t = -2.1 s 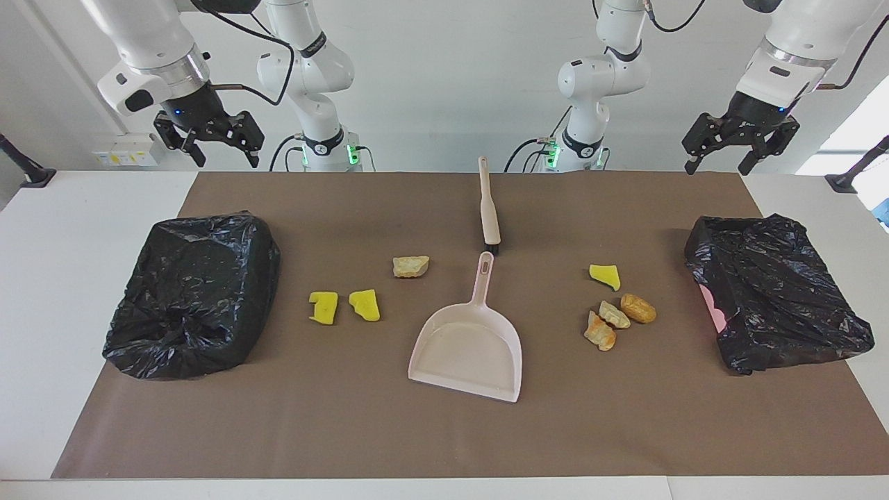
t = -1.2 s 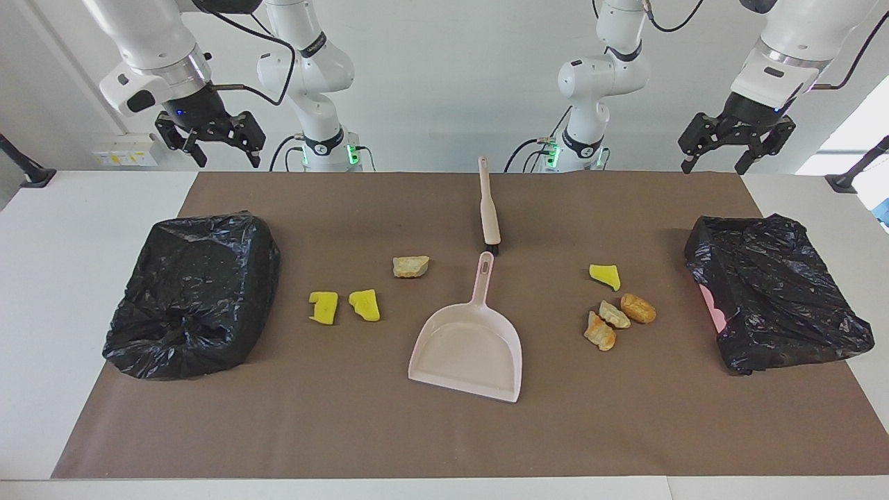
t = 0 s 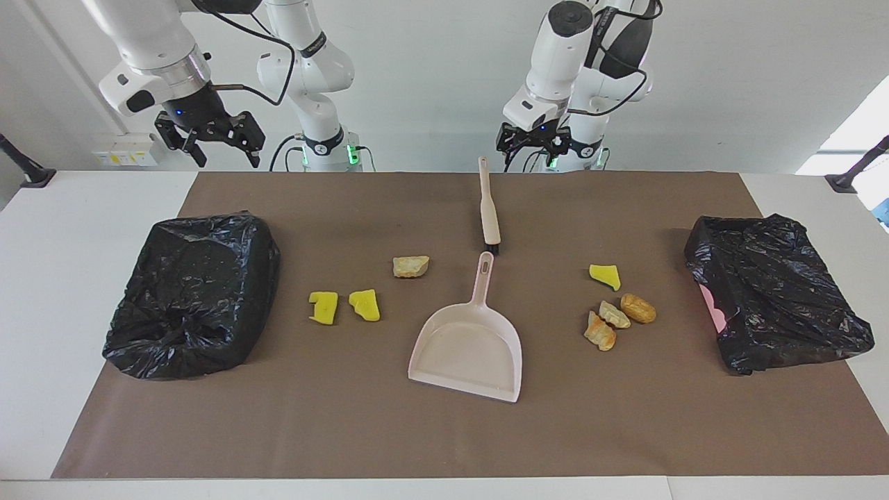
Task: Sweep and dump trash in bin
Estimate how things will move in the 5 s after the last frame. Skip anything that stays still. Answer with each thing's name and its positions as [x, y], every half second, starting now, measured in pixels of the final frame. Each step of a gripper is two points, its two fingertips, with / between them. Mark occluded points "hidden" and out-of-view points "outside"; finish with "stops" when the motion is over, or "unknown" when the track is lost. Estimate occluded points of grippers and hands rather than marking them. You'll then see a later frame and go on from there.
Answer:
pink dustpan: [468, 343] [468, 343] [468, 343] [468, 343] [468, 343] [468, 343] [468, 343] [468, 344] [466, 348] [471, 339] [480, 312]
beige hand brush with black bristles: [489, 211] [489, 211] [489, 211] [490, 211] [508, 215] [587, 224] [672, 257] [678, 282] [639, 283] [649, 280] [667, 278]
brown oval bread roll: [638, 307] [638, 307] [638, 307] [638, 307] [638, 307] [638, 307] [638, 307] [638, 307] [617, 302] [603, 299] [603, 299]
pale bread slice: [614, 314] [614, 314] [614, 314] [614, 314] [614, 314] [614, 314] [614, 314] [614, 314] [597, 313] [586, 312] [586, 312]
robot's left gripper: [508, 162]/[546, 165] [483, 181]/[516, 183] [469, 185]/[501, 187] [481, 187]/[494, 188] [505, 185]/[514, 185] [577, 184]/[587, 185] [661, 225]/[671, 223] [663, 256]/[673, 255] [618, 253]/[628, 253] [616, 251]/[626, 249] [647, 248]/[655, 245]
robot's right gripper: [206, 164]/[255, 164] [228, 177]/[277, 175] [300, 222]/[348, 220] [376, 261]/[419, 263] [432, 278]/[471, 285] [458, 277]/[495, 284] [465, 278]/[495, 282] [463, 282]/[489, 286] [465, 290]/[478, 292] [462, 282]/[476, 282] [447, 258]/[459, 253]

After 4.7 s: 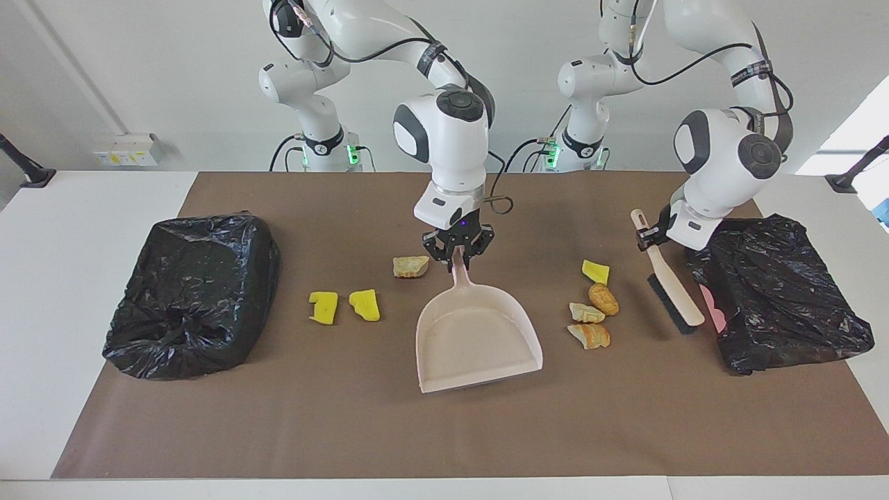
pink dustpan: [475, 331] [483, 297] [477, 280] [481, 279] [483, 279] [486, 279] [489, 279] [489, 279] [488, 280] [486, 281] [464, 283]
beige hand brush with black bristles: [670, 279] [665, 278] [647, 279] [607, 283] [549, 273] [530, 259] [568, 264] [588, 300] [552, 281] [515, 263] [538, 241]
yellow sponge wedge: [596, 271] [596, 271] [596, 271] [587, 269] [546, 260] [518, 257] [513, 261] [512, 261] [503, 258] [493, 254] [475, 255]
brown oval bread roll: [603, 299] [603, 299] [602, 299] [587, 296] [526, 282] [490, 274] [490, 274] [490, 274] [480, 272] [471, 271] [449, 272]
pale bread slice: [586, 312] [586, 312] [585, 313] [572, 313] [520, 306] [492, 303] [495, 303] [494, 303] [491, 302] [488, 301] [463, 306]
golden croissant piece: [590, 335] [590, 335] [590, 335] [581, 335] [548, 327] [537, 321] [547, 319] [546, 318] [519, 299] [493, 279] [473, 283]
robot's left gripper: [642, 249]/[651, 246] [642, 247]/[652, 245] [631, 247]/[641, 246] [593, 257]/[603, 257] [531, 245]/[540, 247] [510, 225]/[519, 227] [561, 223]/[570, 223] [584, 268]/[595, 270] [556, 247]/[566, 250] [514, 226]/[524, 228] [546, 212]/[556, 211]
robot's right gripper: [450, 270]/[464, 268] [434, 257]/[443, 249] [427, 265]/[429, 254] [429, 269]/[430, 258] [434, 271]/[435, 260] [436, 271]/[437, 261] [436, 272]/[438, 261] [436, 272]/[437, 261] [436, 272]/[437, 261] [434, 273]/[436, 262] [410, 275]/[413, 264]

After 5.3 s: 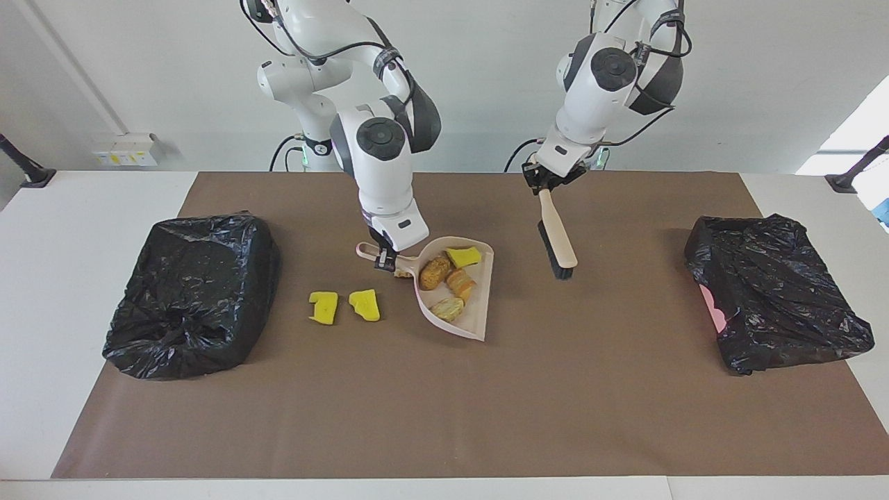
pink dustpan: [450, 285] [391, 279] [324, 256] [235, 239] [159, 246] [149, 239] [140, 233] [134, 235] [150, 239] [192, 252] [250, 271]
beige hand brush with black bristles: [553, 228] [499, 221] [477, 220] stops
yellow sponge wedge: [464, 256] [409, 249] [346, 227] [263, 212] [196, 223] [200, 221] [203, 220] [198, 230] [193, 237] hidden [193, 237]
brown oval bread roll: [435, 272] [376, 268] [310, 246] [224, 227] [155, 236] [180, 243] [203, 249] [197, 253] [190, 258] hidden [190, 258]
pale bread slice: [447, 308] [389, 307] [319, 286] [230, 268] [165, 277] [198, 270] [228, 264] [228, 264] [228, 264] hidden hidden
golden croissant piece: [460, 285] [405, 279] [339, 257] [256, 242] [187, 255] [203, 276] [217, 296] [217, 296] [217, 296] hidden [217, 296]
robot's left gripper: [535, 193]/[545, 192] [488, 189]/[497, 189] [465, 193]/[474, 193] [461, 197]/[470, 197] [458, 198]/[475, 197] [476, 221]/[507, 216] [536, 243]/[569, 237] [606, 224]/[643, 220] [643, 190]/[685, 186] [663, 167]/[707, 163] [665, 167]/[710, 164]
robot's right gripper: [390, 270]/[394, 258] [324, 269]/[328, 257] [259, 247]/[264, 233] [162, 224]/[169, 211] [69, 226]/[78, 214] [75, 218]/[81, 205] [66, 209]/[72, 196] [47, 205]/[52, 193] [63, 217]/[69, 205] [106, 222]/[116, 211] [186, 227]/[200, 218]

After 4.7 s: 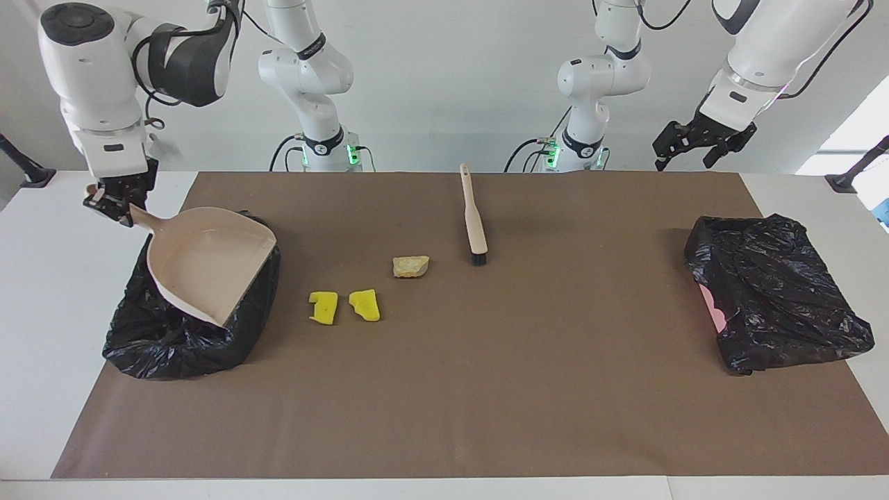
pink dustpan: [206, 260] [269, 276] [346, 278] [411, 294] [454, 338] [462, 362] stops
robot's left gripper: [662, 168]/[706, 165] [665, 168]/[710, 165] [667, 169]/[714, 167] [672, 169]/[720, 167] [674, 170]/[722, 167] [674, 170]/[722, 167] [674, 170]/[722, 167] [674, 170]/[722, 167] [674, 170]/[722, 167] [668, 188]/[717, 187] [600, 251]/[648, 255]
robot's right gripper: [127, 224]/[139, 213] [217, 224]/[231, 216] [318, 217]/[333, 212] [400, 234]/[414, 232] [445, 273]/[458, 273] [453, 306]/[479, 306] [448, 259]/[489, 258] [462, 206]/[499, 203] [452, 193]/[485, 191] stops

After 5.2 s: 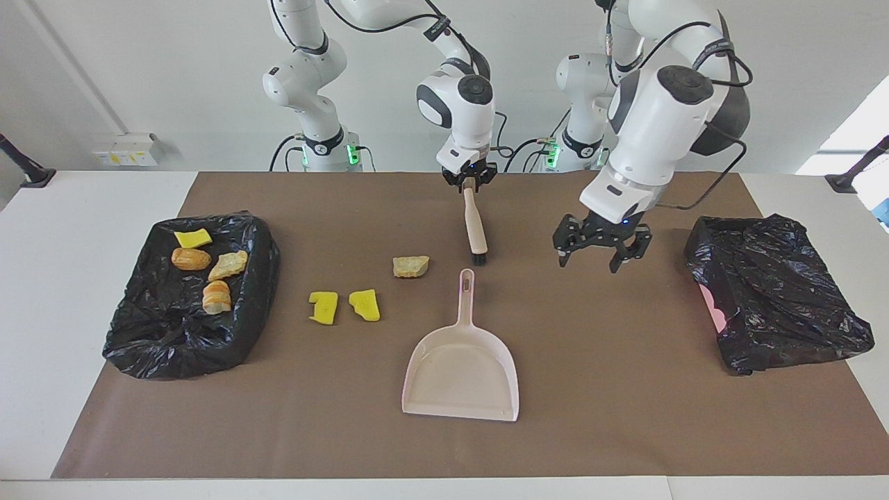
pink dustpan: [461, 365] [461, 365] [461, 365] [461, 366] [465, 366] [488, 353] [503, 316] [506, 289] [507, 282] [504, 283] [498, 284]
beige hand brush with black bristles: [474, 219] [467, 215] [413, 206] [336, 218] [292, 257] [297, 280] [305, 281] [328, 269] [345, 256] [385, 257] [442, 259]
notched yellow sponge piece: [324, 307] [324, 307] [324, 307] [324, 307] [324, 307] [324, 307] [329, 305] [349, 294] [367, 285] [407, 284] [467, 288]
yellow sponge chunk: [364, 304] [364, 304] [364, 304] [364, 304] [364, 304] [364, 304] [366, 304] [372, 304] [384, 303] [410, 309] [450, 324]
tan bread chunk: [410, 265] [410, 265] [410, 265] [410, 265] [410, 265] [410, 265] [410, 265] [410, 265] [410, 265] [421, 264] [447, 262]
robot's left gripper: [564, 264]/[610, 270] [493, 286]/[536, 294] [460, 291]/[501, 301] [450, 299]/[486, 307] [463, 304]/[477, 307] [520, 291]/[533, 297] [551, 267]/[559, 277] [558, 258]/[564, 269] [559, 250]/[564, 261] [551, 254]/[556, 264] [546, 254]/[552, 264]
robot's right gripper: [460, 191]/[476, 190] [461, 189]/[470, 188] [414, 166]/[423, 166] [326, 182]/[337, 181] [288, 218]/[299, 218] [290, 247]/[301, 246] [295, 246]/[305, 245] [319, 233]/[329, 232] [343, 217]/[353, 217] [375, 225]/[384, 226] [438, 227]/[447, 226]

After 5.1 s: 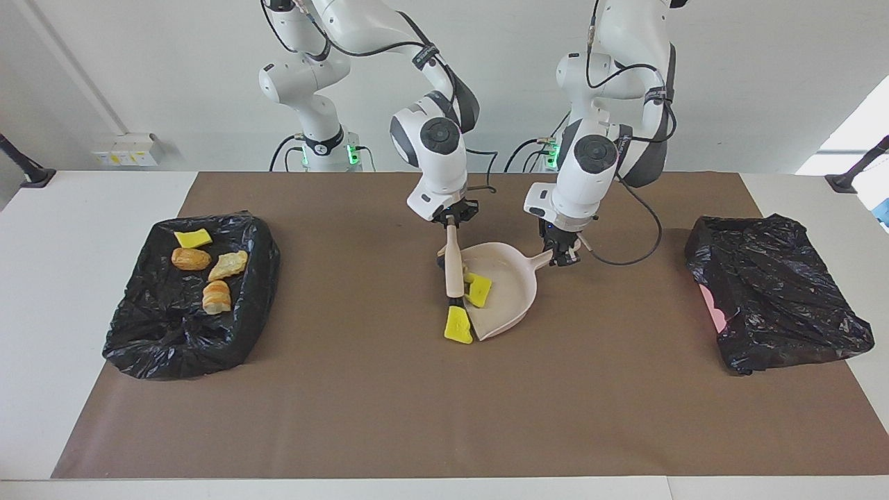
pink dustpan: [497, 285] [497, 285] [497, 285] [498, 288] [501, 292] [509, 299] [538, 305] [679, 294] [809, 270] [824, 256] [823, 247]
beige hand brush with black bristles: [453, 260] [466, 248] [416, 281] [435, 299] [466, 286] [428, 290] [412, 275] [434, 234] [478, 217] stops
notched yellow sponge piece: [478, 289] [491, 289] [492, 290] [494, 292] [503, 277] [509, 284] [535, 288] [658, 279] [782, 256] [799, 240] [792, 231]
yellow sponge chunk: [457, 326] [462, 328] [463, 328] [472, 326] [518, 307] [528, 316] [559, 320] [704, 304] [831, 276] [833, 265] [796, 260]
tan bread chunk: [451, 261] [470, 258] [473, 256] [474, 259] [474, 261] [478, 272] [503, 278] [628, 280] [752, 261] [762, 243] [751, 232]
robot's left gripper: [547, 254]/[553, 264] [546, 254]/[552, 264] [546, 254]/[552, 264] [546, 254]/[553, 264] [545, 254]/[553, 263] [551, 257]/[560, 265] [626, 243]/[639, 249] [726, 225]/[741, 228] [814, 209]/[831, 211] [849, 190]/[865, 195] [864, 182]/[880, 189]
robot's right gripper: [446, 226]/[456, 226] [459, 211]/[469, 210] [401, 244]/[411, 242] [411, 273]/[421, 270] [442, 251]/[450, 246] [401, 254]/[410, 250] [393, 209]/[404, 206] [445, 184]/[455, 184] [468, 185]/[477, 185] [467, 187]/[479, 187] [457, 178]/[491, 179]

